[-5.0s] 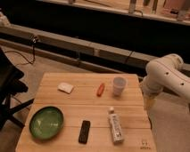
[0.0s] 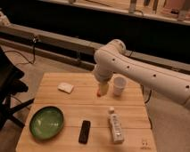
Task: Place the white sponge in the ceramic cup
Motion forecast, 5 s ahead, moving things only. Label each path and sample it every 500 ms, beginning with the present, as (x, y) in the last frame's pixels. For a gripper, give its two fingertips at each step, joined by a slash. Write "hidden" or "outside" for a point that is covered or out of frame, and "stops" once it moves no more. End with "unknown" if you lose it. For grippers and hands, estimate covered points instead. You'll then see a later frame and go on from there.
robot gripper: (101, 96)/(96, 82) (99, 96)/(94, 82) (96, 96)/(91, 82) (94, 96)/(89, 82) (91, 96)/(86, 81) (89, 96)/(84, 81) (86, 97)/(81, 81) (84, 97)/(78, 81) (81, 97)/(76, 81) (79, 97)/(73, 81) (77, 97)/(71, 80)

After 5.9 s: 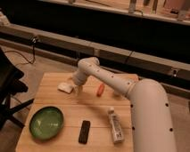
robot gripper: (78, 97)/(70, 81) (77, 96)/(69, 81) (76, 95)/(69, 81) (75, 94)/(68, 81) (74, 93)/(68, 81) (73, 93)/(67, 81) (72, 92)/(67, 81) (70, 91)/(66, 81) (69, 90)/(66, 82) (69, 90)/(65, 81) (69, 91)/(64, 81)

